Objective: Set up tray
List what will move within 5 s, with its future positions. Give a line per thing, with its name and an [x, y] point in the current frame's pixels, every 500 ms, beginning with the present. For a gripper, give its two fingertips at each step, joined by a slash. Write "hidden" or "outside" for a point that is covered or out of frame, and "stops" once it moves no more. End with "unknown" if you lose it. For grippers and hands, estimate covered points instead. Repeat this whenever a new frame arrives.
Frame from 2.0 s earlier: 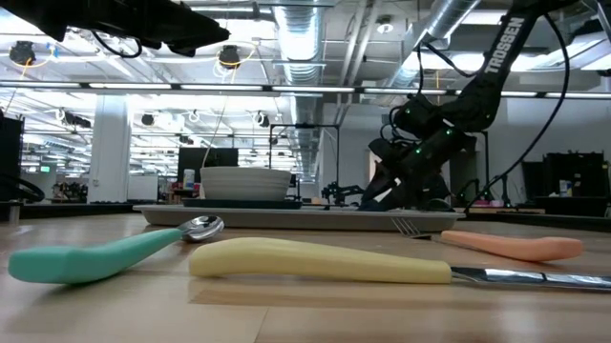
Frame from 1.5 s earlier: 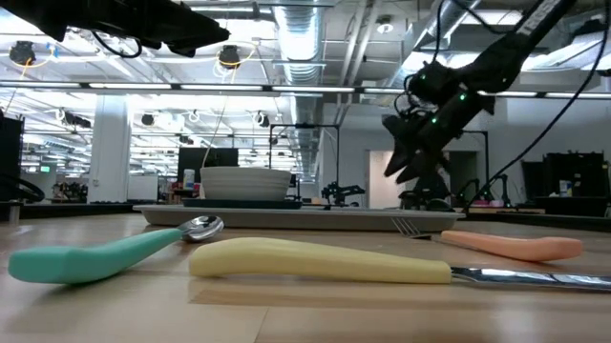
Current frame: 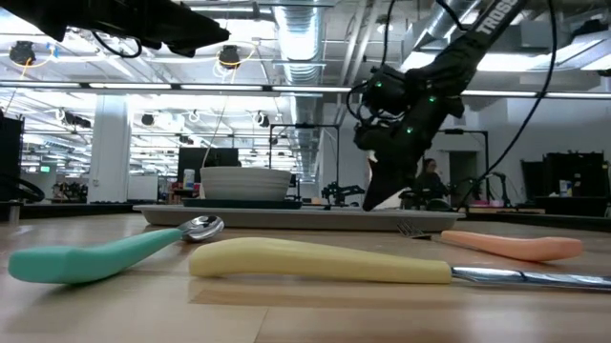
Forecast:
robot's left gripper: [228, 33]/[220, 27] [227, 36]/[219, 31] [227, 38]/[219, 33] [226, 42]/[218, 33] [212, 60]/[203, 53] [191, 22]/[169, 7] outside outside outside outside outside
robot's right gripper: [365, 211]/[365, 211] [379, 221]/[379, 221] [363, 193]/[364, 194] [378, 161]/[379, 165] [400, 141]/[401, 150] [440, 143]/[451, 155] [443, 215]/[461, 222] [429, 215]/[446, 220] [435, 209]/[451, 212] [428, 209]/[445, 212] [429, 209]/[445, 212]

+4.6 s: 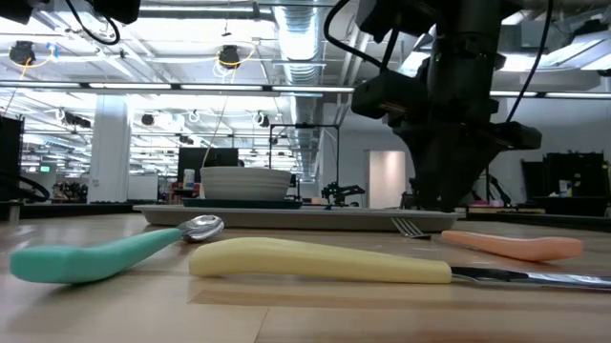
fork with peach handle: [496, 244] [496, 244] [496, 244] [496, 244] [496, 244] [496, 244] [496, 244] [496, 244] [495, 243] [494, 242] [449, 175]
robot's right gripper: [428, 209]/[445, 212] [427, 209]/[444, 212] [422, 208]/[438, 211] [422, 208]/[438, 211] [420, 207]/[436, 210] [413, 204]/[439, 211] [409, 204]/[441, 212] [426, 263]/[456, 263] [437, 250]/[447, 251] [438, 250]/[442, 250] [386, 188]/[387, 188]

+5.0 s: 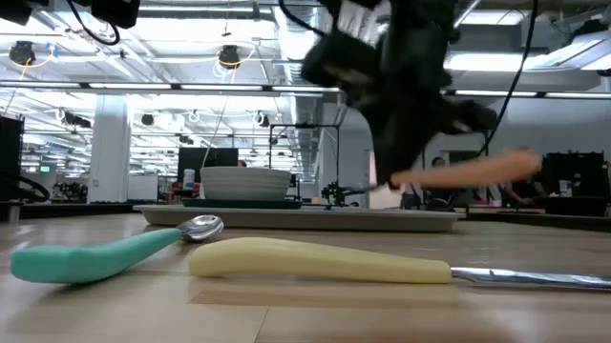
fork with peach handle: [449, 175] [365, 146] [350, 191] [357, 195] [364, 200] [370, 205] hidden hidden hidden hidden hidden
robot's left gripper: outside outside outside outside outside outside outside outside outside outside [91, 11]/outside
robot's right gripper: [386, 188]/[387, 188] [344, 157]/[345, 157] [342, 195]/[343, 196] [347, 205]/[348, 205] [361, 209]/[362, 209] [360, 209]/[362, 209] [347, 207]/[354, 208] [355, 204]/[362, 205] [410, 194]/[415, 191] [320, 155]/[332, 157] [232, 42]/[247, 56]

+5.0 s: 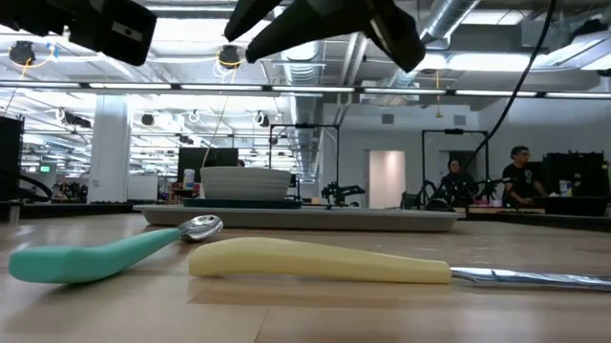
robot's left gripper: [91, 11]/outside [92, 12]/outside outside [144, 51]/[109, 36] [120, 98]/[73, 86] [120, 105]/[72, 92] [110, 109]/[61, 94] [83, 109]/[26, 93] [152, 54]/[109, 37] [180, 33]/[147, 10] [184, 41]/[159, 13]
robot's right gripper: [232, 42]/[247, 56] [267, 22]/[278, 42] outside outside outside outside [183, 82]/[209, 105] [227, 150]/[239, 167] [447, 158]/[440, 158] [447, 153]/[446, 147] [464, 150]/[460, 144]

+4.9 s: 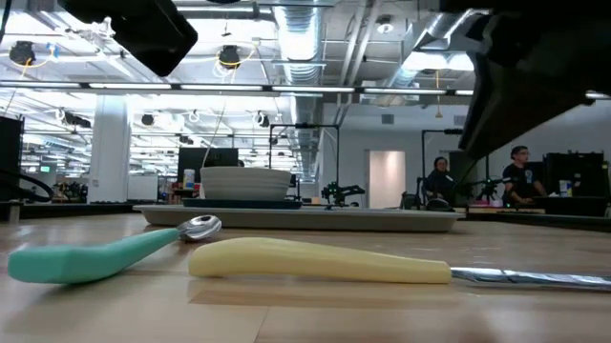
spoon with teal handle: [115, 253] [115, 253] [115, 253] [115, 253] [115, 253] [117, 253] [112, 256] [105, 206] [100, 185] [95, 208] [94, 210]
robot's left gripper: [179, 37]/[151, 9] [187, 48]/[165, 23] [173, 96]/[150, 74] [210, 149]/[203, 144] [207, 204]/[202, 206] [200, 220]/[194, 222] [212, 211]/[205, 210] [210, 230]/[205, 231] [217, 239]/[211, 239] [218, 238]/[213, 238] [221, 237]/[216, 236]
robot's right gripper: [468, 158]/[463, 151] [425, 105]/[421, 104] [369, 95]/[369, 96] [391, 91]/[389, 91] stops

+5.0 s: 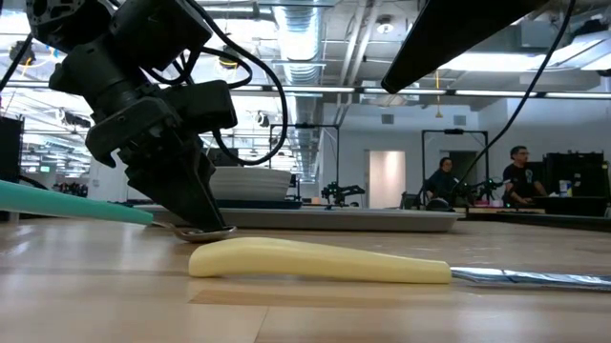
spoon with teal handle: [94, 210] [103, 236] [103, 236] [101, 236] stops
robot's left gripper: [221, 237]/[216, 236] [241, 219]/[238, 217] [229, 225]/[225, 225] [216, 178]/[215, 171] [165, 205]/[168, 197] [165, 187]/[168, 177] [158, 190]/[163, 179] [172, 146]/[174, 132] [166, 214]/[171, 213] [161, 214]/[167, 213] [154, 217]/[158, 215]

